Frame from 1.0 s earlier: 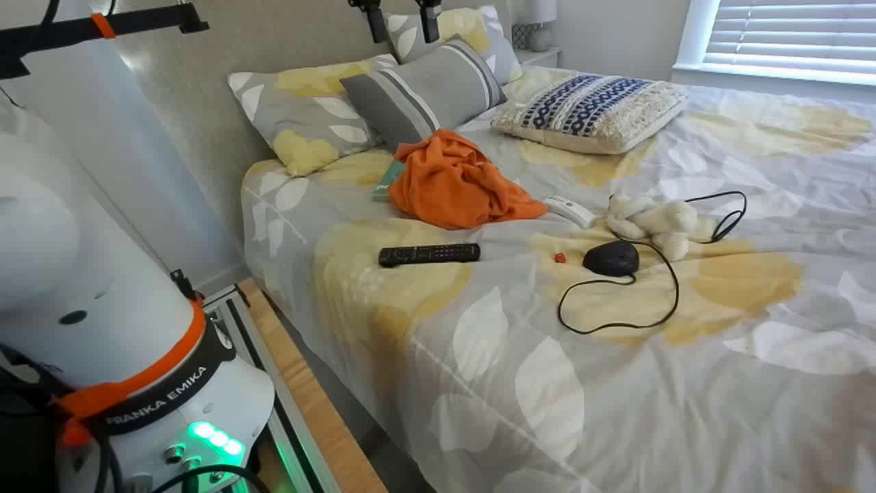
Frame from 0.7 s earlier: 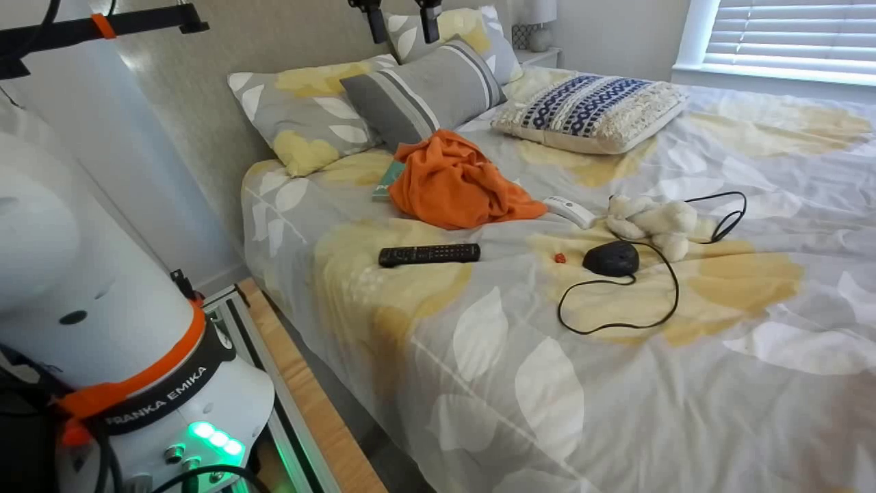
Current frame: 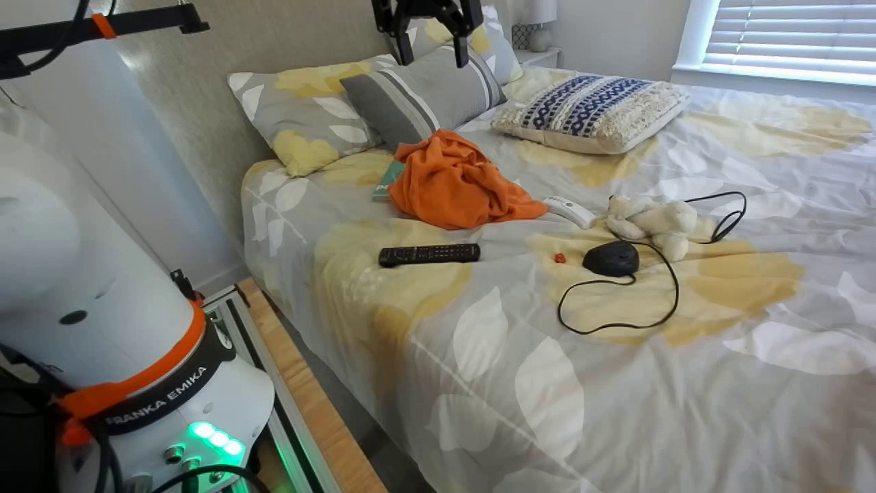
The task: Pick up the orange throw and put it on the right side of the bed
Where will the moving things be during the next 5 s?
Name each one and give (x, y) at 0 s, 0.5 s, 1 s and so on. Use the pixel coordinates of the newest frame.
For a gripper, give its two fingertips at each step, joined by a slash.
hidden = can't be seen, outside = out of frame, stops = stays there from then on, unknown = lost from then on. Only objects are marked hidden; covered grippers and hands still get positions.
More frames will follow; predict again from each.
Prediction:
orange throw blanket: (461, 183) (461, 183) (461, 183) (461, 183) (461, 183) (461, 183) (461, 183) (461, 184) (461, 184) (461, 185) (498, 161)
gripper: (463, 66)/(412, 65) (465, 123)/(416, 117) (474, 148)/(428, 149) (494, 148)/(451, 156) (495, 149)/(452, 157) (494, 154)/(451, 161) (496, 175)/(456, 183) (497, 180)/(461, 191) (488, 196)/(469, 203) (482, 201)/(477, 203) (498, 145)/(494, 148)

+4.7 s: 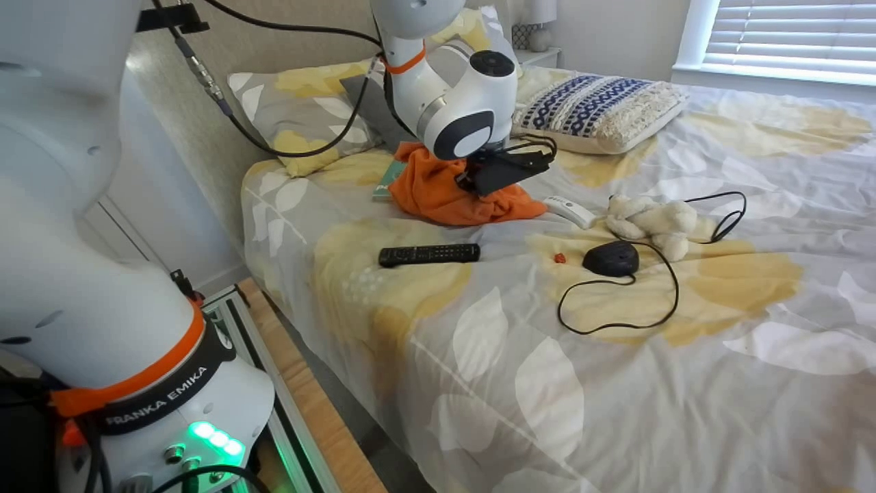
orange throw blanket: (461, 185) (517, 149) (567, 118) (582, 120) (662, 120) (764, 155) (795, 193) (789, 232) (784, 271) stops
gripper: (483, 194)/(479, 196) (517, 111)/(513, 114) (599, 11)/(595, 16) (599, 15)/(595, 20) outside outside outside outside outside (659, 4)/(609, 12) (566, 22)/(523, 16)

